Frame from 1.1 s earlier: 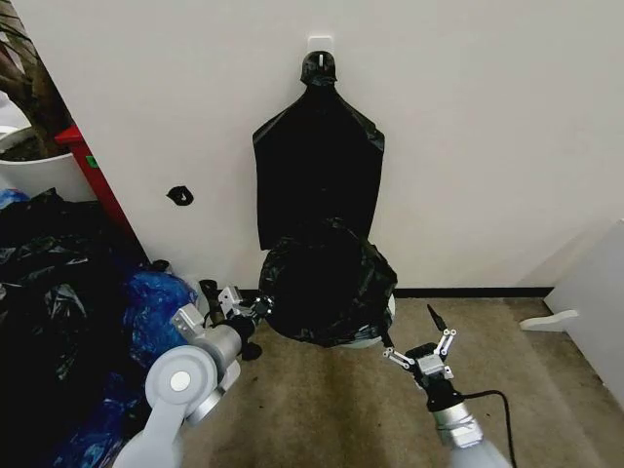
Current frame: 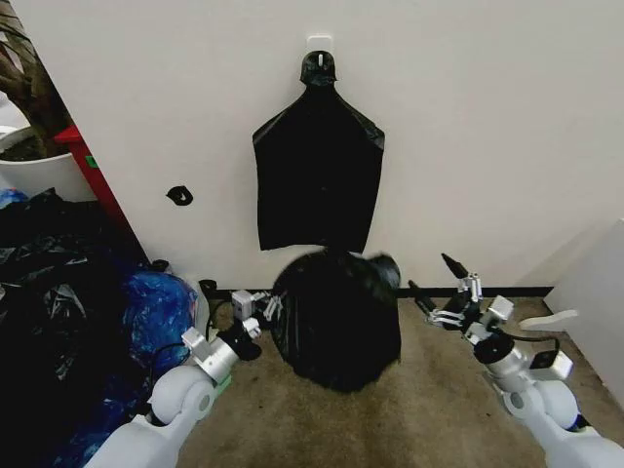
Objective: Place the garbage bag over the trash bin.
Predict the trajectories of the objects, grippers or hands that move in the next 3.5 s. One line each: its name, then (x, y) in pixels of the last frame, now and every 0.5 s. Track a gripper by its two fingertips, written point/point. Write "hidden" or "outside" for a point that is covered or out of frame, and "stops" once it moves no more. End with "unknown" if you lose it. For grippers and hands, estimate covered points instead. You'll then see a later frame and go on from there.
trash bin lined with black garbage bag: (335, 319) (333, 318) (331, 318) (330, 333) (330, 359) (330, 384) stops
robot's left gripper: (288, 278)/(289, 278) (293, 289)/(294, 289) (291, 284)/(292, 284) (280, 316)/(280, 316) (285, 351)/(291, 351) (272, 347)/(296, 345) (267, 333)/(302, 331) (215, 257)/(257, 256)
robot's right gripper: (441, 255)/(416, 282) (406, 270)/(378, 297) (431, 259)/(399, 278) (437, 242)/(395, 268) (412, 259)/(371, 286) (400, 271)/(362, 297) (390, 275)/(352, 297) (501, 262)/(450, 262)

